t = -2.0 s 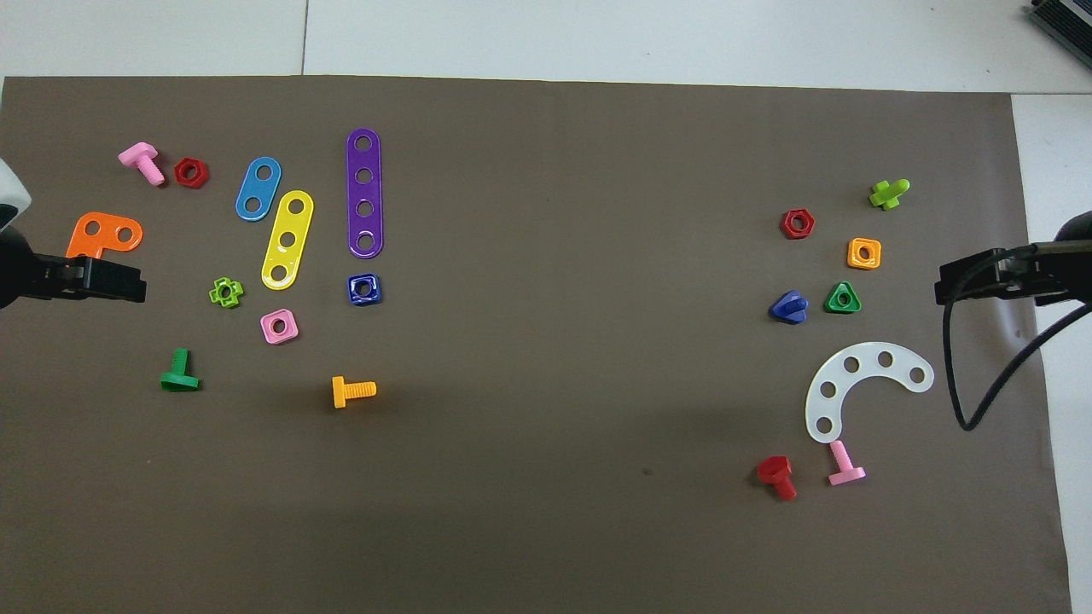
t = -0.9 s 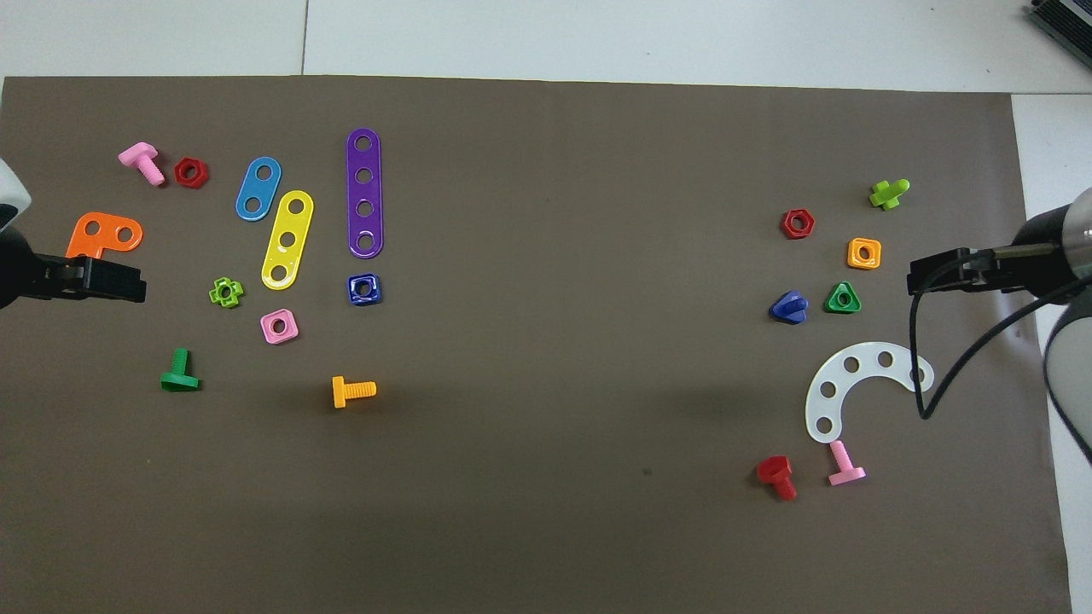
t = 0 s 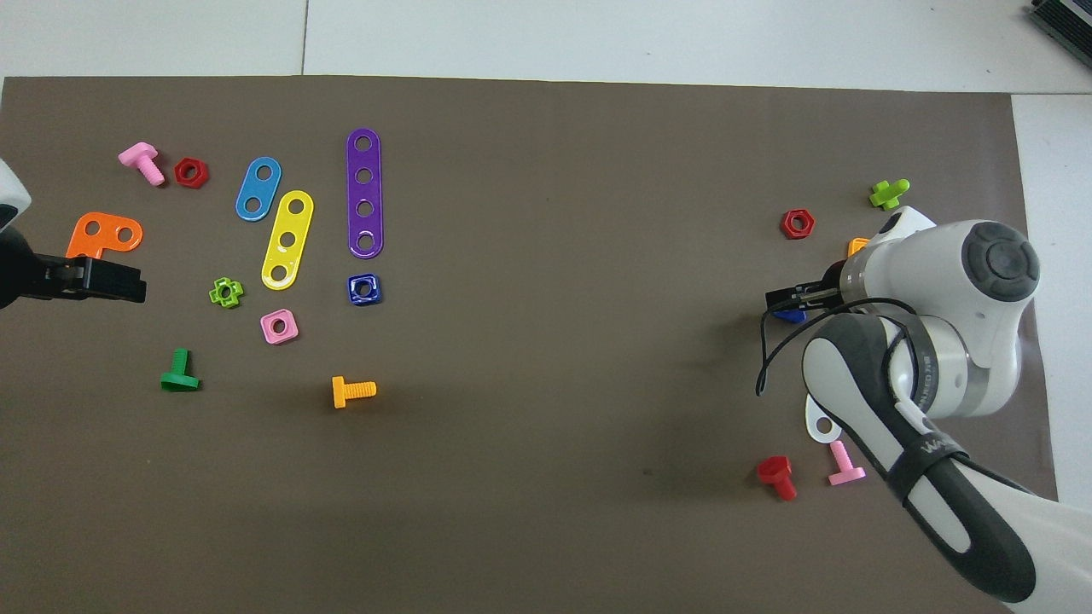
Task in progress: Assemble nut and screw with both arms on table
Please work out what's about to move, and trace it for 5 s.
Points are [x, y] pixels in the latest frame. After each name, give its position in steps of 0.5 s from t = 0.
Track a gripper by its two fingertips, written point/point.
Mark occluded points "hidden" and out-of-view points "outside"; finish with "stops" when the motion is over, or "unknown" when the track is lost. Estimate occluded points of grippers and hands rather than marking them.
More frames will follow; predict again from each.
blue triangular-head screw: [788, 309] [788, 309] [788, 309] [788, 309] [791, 304] [772, 297] [616, 283] hidden hidden hidden [519, 310]
robot's left gripper: [135, 289]/[46, 288] [135, 289]/[46, 288] [135, 289]/[46, 288] [135, 289]/[46, 288] [135, 289]/[46, 288] [135, 289]/[46, 288] [135, 289]/[46, 288] [135, 290]/[46, 288] [169, 292]/[86, 293] [293, 254]/[223, 259] [357, 250]/[300, 255]
robot's right gripper: [832, 292]/[775, 301] [812, 299]/[773, 306] [802, 301]/[781, 304] [802, 301]/[782, 304] [798, 300]/[786, 303] [788, 265]/[774, 265] [619, 278]/[605, 277] [539, 301]/[527, 300] [527, 305]/[515, 303] [542, 301]/[496, 297] [655, 246]/[587, 227]

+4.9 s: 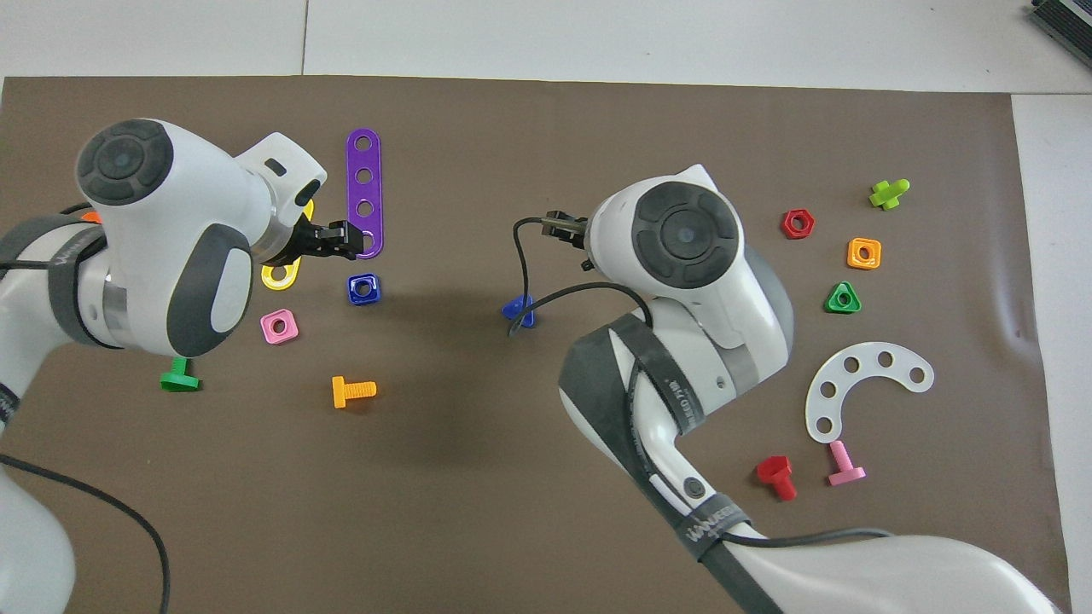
blue square nut: [363, 290] [363, 290] [363, 290] [363, 290] [363, 290] [363, 290] [363, 288] [361, 281] [376, 271] [444, 274] [500, 285]
robot's left gripper: [347, 248]/[287, 254] [384, 282]/[336, 287] [385, 294]/[342, 299] [378, 291]/[337, 293] [378, 281]/[336, 283] [385, 286]/[346, 286] [380, 287]/[346, 287] [377, 286]/[348, 286] [380, 265]/[350, 265] [461, 269]/[430, 272] [509, 282]/[478, 285]
robot's right gripper: [633, 252]/[566, 233] [800, 258]/[723, 239] [943, 309]/[859, 297] [1027, 307]/[939, 299] [1065, 295]/[968, 288] [1056, 294]/[960, 289] stops

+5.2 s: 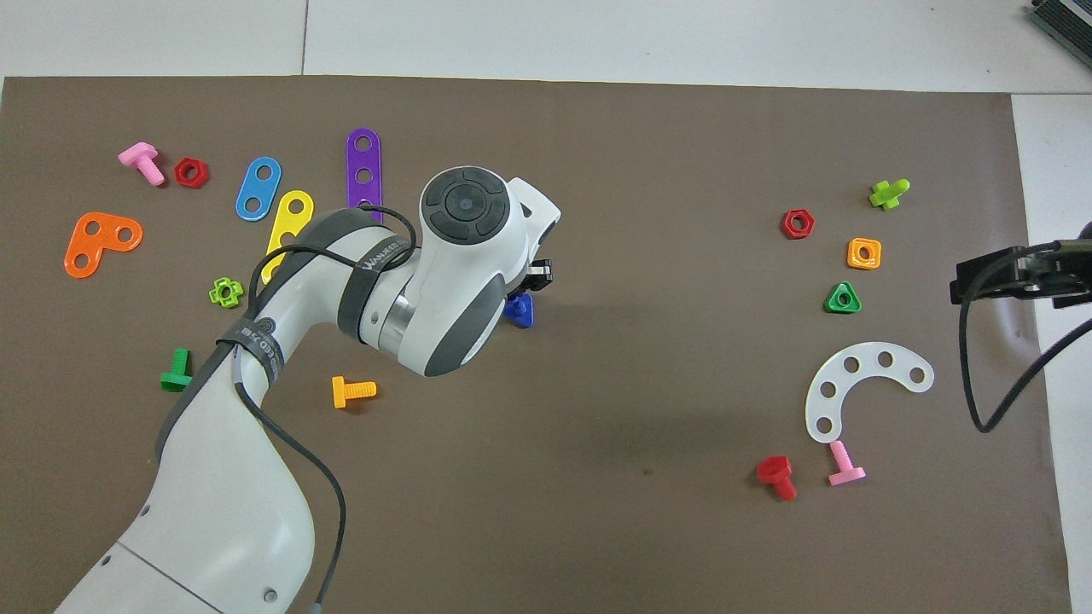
robot's left gripper: [517, 286]/[486, 289] [524, 290]/[493, 293] [527, 287]/[496, 290] [530, 291]/[499, 293] [531, 292]/[500, 295] [531, 293]/[500, 295] [530, 293]/[500, 295] [530, 299]/[500, 302] [530, 300]/[500, 303] [531, 302]/[501, 305] [528, 309]/[499, 312]

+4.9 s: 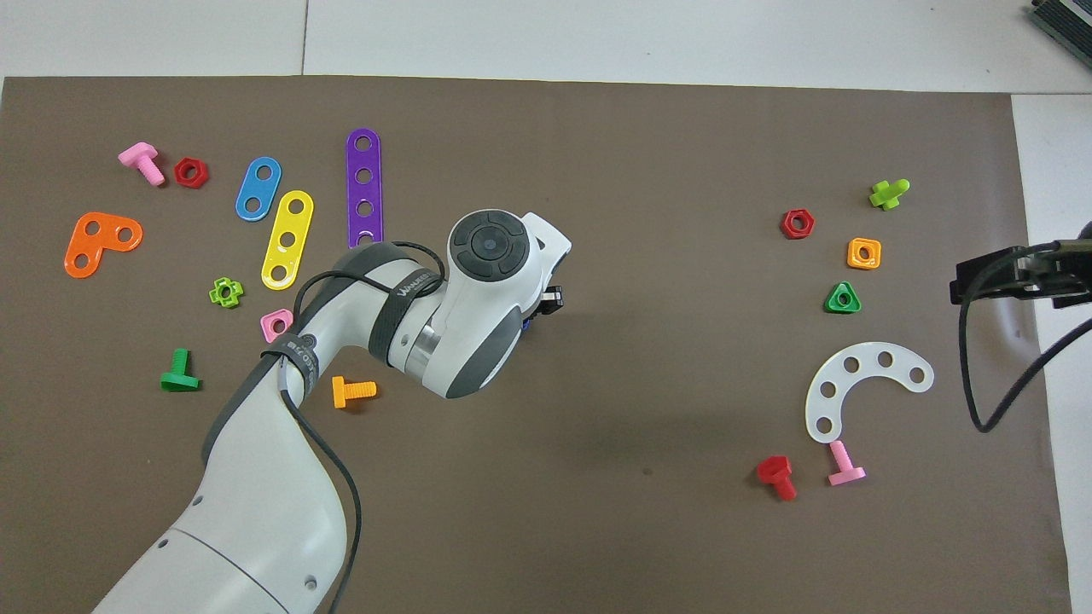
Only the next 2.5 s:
robot's left gripper: [528, 309]/[499, 313] [539, 303]/[491, 309] [513, 272]/[460, 281] [340, 213]/[277, 222] [189, 253]/[122, 249] [121, 274]/[38, 269]

